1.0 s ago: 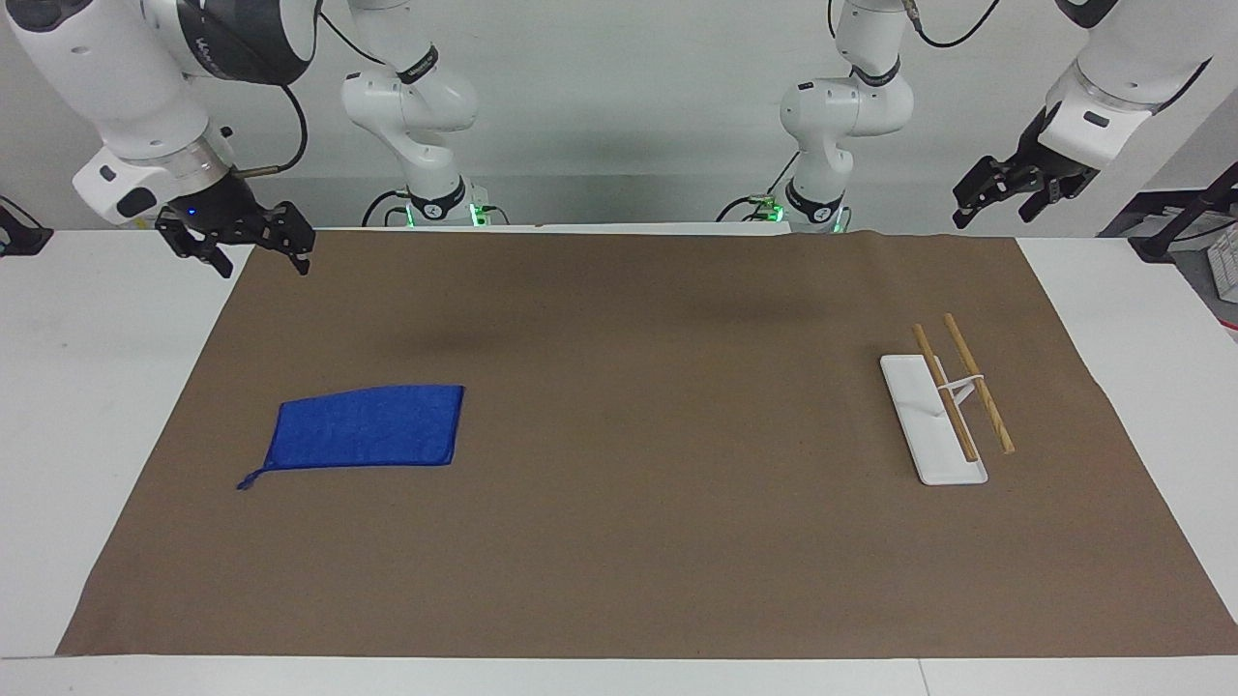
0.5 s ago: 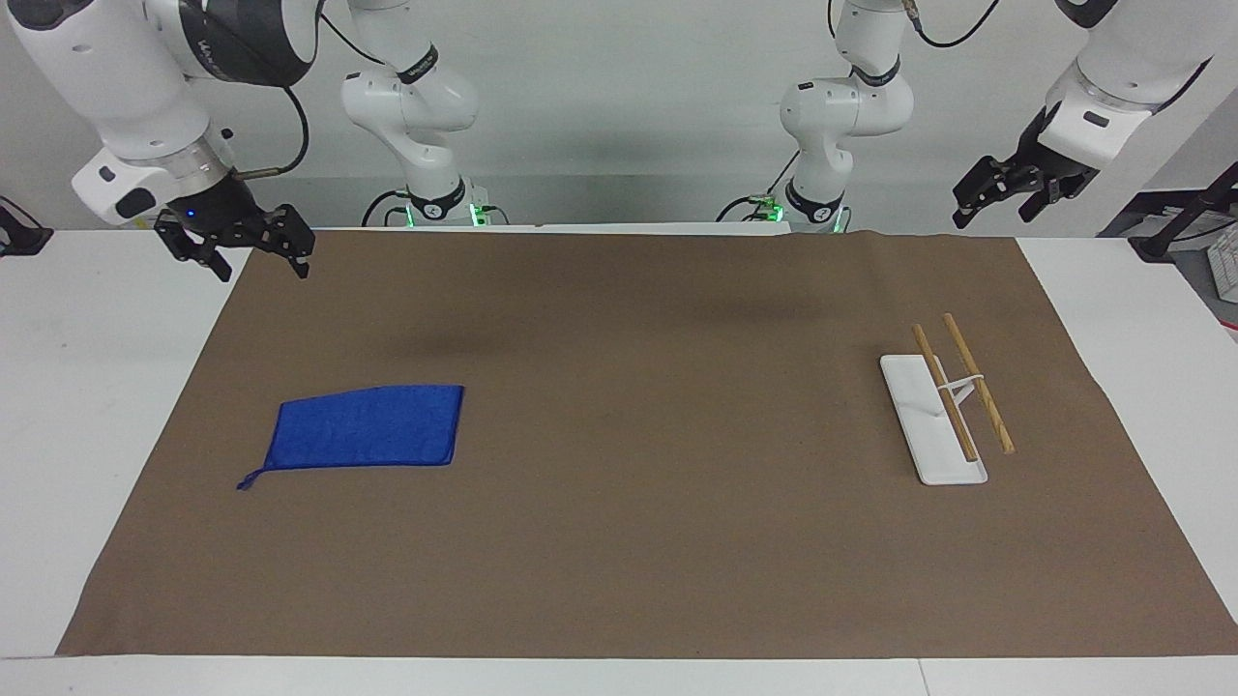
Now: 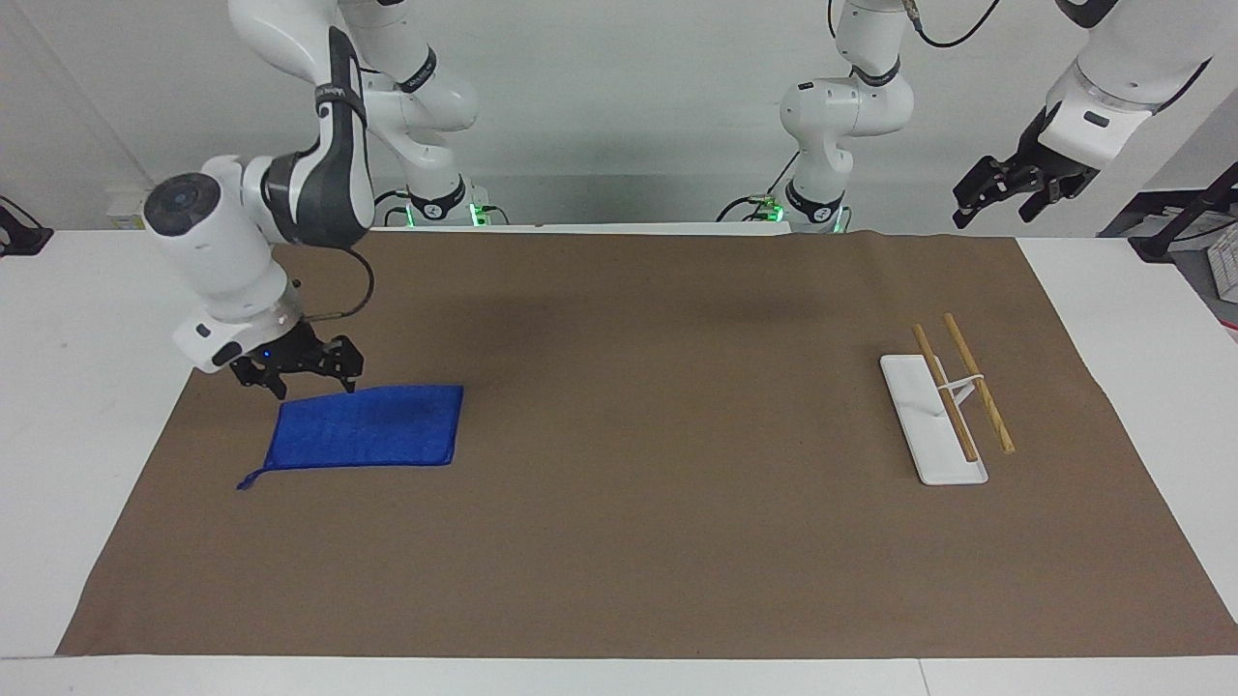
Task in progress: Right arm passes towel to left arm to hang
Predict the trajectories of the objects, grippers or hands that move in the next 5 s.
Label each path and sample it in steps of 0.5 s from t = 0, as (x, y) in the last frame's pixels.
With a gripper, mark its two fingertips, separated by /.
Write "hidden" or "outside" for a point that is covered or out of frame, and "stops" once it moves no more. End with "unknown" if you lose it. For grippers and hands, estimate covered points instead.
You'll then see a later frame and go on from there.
blue towel: (368, 427) (368, 427) (368, 427) (368, 427) (378, 425) (438, 393) (577, 336) (681, 310) (699, 302) stops
robot's left gripper: (964, 222)/(1025, 215) (964, 222)/(1025, 215) (964, 222)/(1025, 215) (964, 222)/(1025, 215) (964, 221)/(1025, 215) (945, 245)/(984, 220) (833, 301)/(834, 259) (770, 303)/(753, 262) (763, 324)/(738, 285) (748, 337)/(734, 315) (737, 326)/(736, 325)
robot's right gripper: (286, 394)/(349, 389) (312, 435)/(367, 425) (316, 433)/(369, 424) (324, 435)/(366, 428) (349, 423)/(353, 422) (417, 373)/(421, 373) (566, 314)/(569, 316) (666, 288)/(669, 291) (681, 282)/(683, 284) stops

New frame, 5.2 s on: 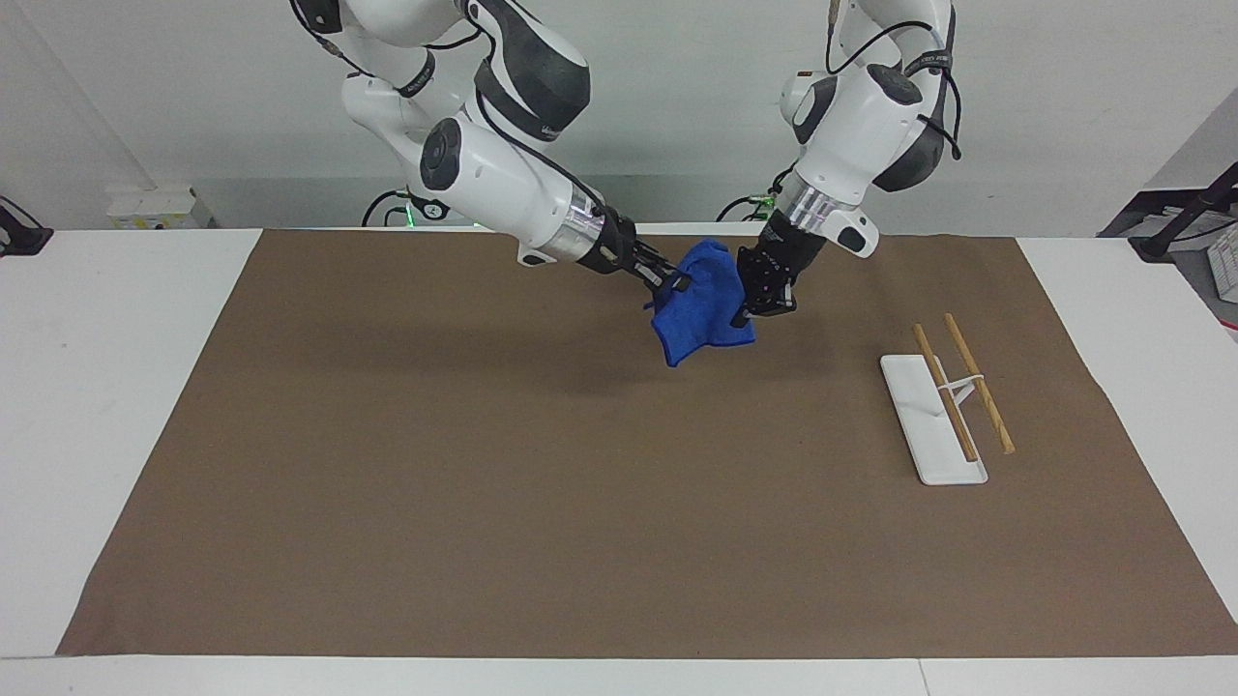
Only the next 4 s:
blue towel: (700, 304) (711, 348) (816, 381) (905, 384) (968, 397) (996, 406) (969, 406) (962, 398) (952, 406)
robot's left gripper: (737, 326)/(736, 325) (748, 330)/(748, 329) (840, 354)/(839, 353) (950, 363)/(949, 363) (1042, 375)/(1041, 375) (1078, 376)/(1078, 375) (1026, 360)/(1025, 359) (1040, 355)/(1036, 342) (1058, 318)/(1067, 286)
robot's right gripper: (681, 282)/(683, 284) (651, 283)/(677, 300) (437, 350)/(498, 347) (253, 317)/(321, 315) (213, 290)/(287, 290) stops

